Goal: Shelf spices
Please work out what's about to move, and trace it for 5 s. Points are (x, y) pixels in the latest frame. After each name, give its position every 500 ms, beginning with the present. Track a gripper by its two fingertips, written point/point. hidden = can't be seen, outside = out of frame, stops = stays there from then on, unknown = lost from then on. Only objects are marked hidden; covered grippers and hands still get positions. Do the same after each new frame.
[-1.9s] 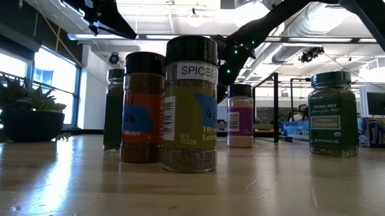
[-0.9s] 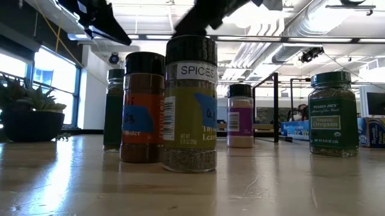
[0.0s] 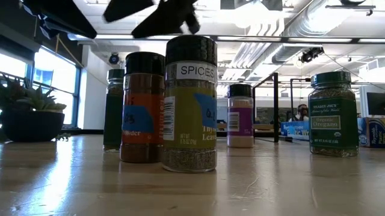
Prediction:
robot's right gripper: (107, 16)/(132, 33) (117, 72)/(140, 72) (161, 81)/(175, 76) (163, 81)/(170, 79) (151, 83)/(157, 89) (172, 46)/(174, 52) (194, 64)/(194, 66) (201, 89)/(201, 90) (198, 89)/(198, 89) (199, 85)/(199, 84) (197, 81)/(198, 82)

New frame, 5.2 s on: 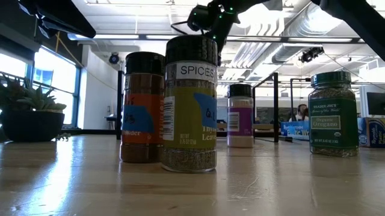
robot's left gripper: (95, 34)/(95, 34) (95, 34)/(95, 34) (95, 34)/(95, 34) (95, 34)/(95, 34) (95, 34)/(95, 34) (95, 34)/(95, 34) (95, 34)/(95, 34) (95, 34)/(95, 34) (95, 34)/(95, 34) (90, 31)/(90, 31) (88, 28)/(88, 28)
robot's right gripper: (197, 82)/(197, 82) (198, 88)/(198, 88) (200, 89)/(200, 89) (199, 88)/(199, 88) (204, 90)/(204, 90) (198, 88)/(198, 88) (198, 84)/(198, 84) (188, 85)/(188, 85) (192, 89)/(192, 89) (206, 79)/(206, 79) (222, 107)/(222, 107)

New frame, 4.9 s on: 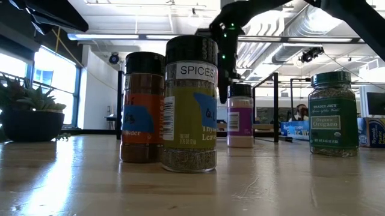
robot's right gripper: (221, 104)/(221, 104) (217, 111)/(217, 111) (213, 110)/(213, 110) (212, 110)/(212, 110) (212, 107)/(212, 107) (208, 91)/(208, 91) (203, 109)/(203, 109) (199, 107)/(199, 107) (198, 107)/(198, 107) (205, 110)/(205, 110) (203, 109)/(203, 109)

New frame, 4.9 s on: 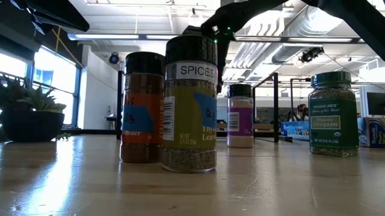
green oregano jar: (333, 114) (333, 114) (333, 114) (333, 114) (333, 114) (333, 114) (333, 114) (333, 114) (314, 72) (252, 37) hidden
robot's left gripper: (89, 27)/(89, 27) (89, 27)/(89, 27) (89, 27)/(89, 27) (86, 28)/(86, 28) (90, 45)/(90, 45) (104, 43)/(104, 43) stops
robot's right gripper: (203, 109)/(203, 109) (201, 108)/(201, 108) (205, 104)/(205, 104) (215, 67)/(215, 67) (276, 23)/(276, 23) (349, 7)/(344, 25) (333, 54)/(344, 64) (326, 88)/(341, 94) (336, 91)/(339, 96) outside/(250, 0) (214, 68)/(214, 70)

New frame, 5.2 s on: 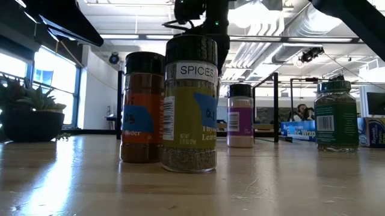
robot's left gripper: (103, 43)/(103, 43) (103, 43)/(103, 43) (103, 43)/(103, 43) (103, 43)/(103, 43) (103, 43)/(103, 43) (103, 43)/(103, 43) (103, 43)/(103, 43) (97, 42)/(97, 42) (93, 39)/(93, 39) stops
robot's right gripper: (213, 81)/(213, 81) (209, 93)/(208, 93) (209, 94)/(207, 93) (209, 95)/(207, 92) (210, 94)/(208, 89) (204, 92)/(204, 86) (201, 83)/(198, 76) (216, 73)/(214, 71) (221, 105)/(221, 105) (210, 106)/(210, 106) (217, 101)/(217, 101)

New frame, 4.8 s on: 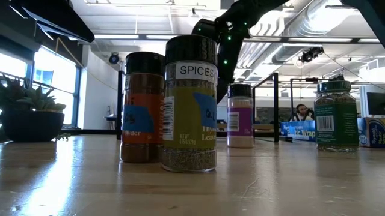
robot's right gripper: (213, 105)/(213, 105) (210, 101)/(210, 101) (202, 105)/(202, 105) (207, 106)/(207, 106) (230, 64)/(230, 64) (316, 12)/(315, 13) (335, 28)/(338, 37) (331, 86)/(341, 92) (335, 87)/(334, 93) (354, 86)/(318, 93) (340, 49)/(334, 64)

